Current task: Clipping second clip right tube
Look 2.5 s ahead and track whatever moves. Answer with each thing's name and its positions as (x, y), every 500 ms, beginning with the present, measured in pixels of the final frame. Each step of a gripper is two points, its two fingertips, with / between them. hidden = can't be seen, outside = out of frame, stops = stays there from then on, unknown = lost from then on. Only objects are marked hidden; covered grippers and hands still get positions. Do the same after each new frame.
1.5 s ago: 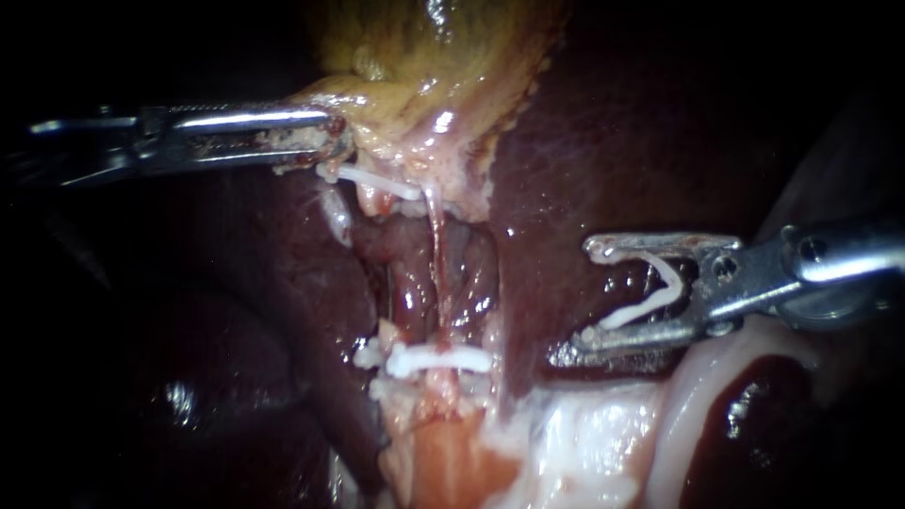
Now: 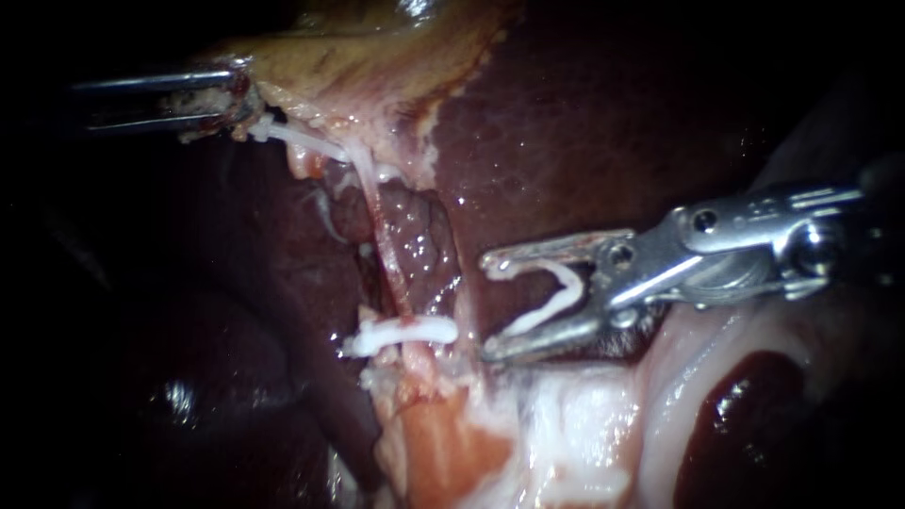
white surgical clip: (547, 296) (495, 312) (443, 329) (410, 341) (407, 345) (403, 349)
right gripper: (484, 263)/(485, 353) (429, 281)/(430, 371) (375, 300)/(374, 389) (341, 317)/(340, 397) (338, 331)/(339, 390) (335, 345)/(338, 383)

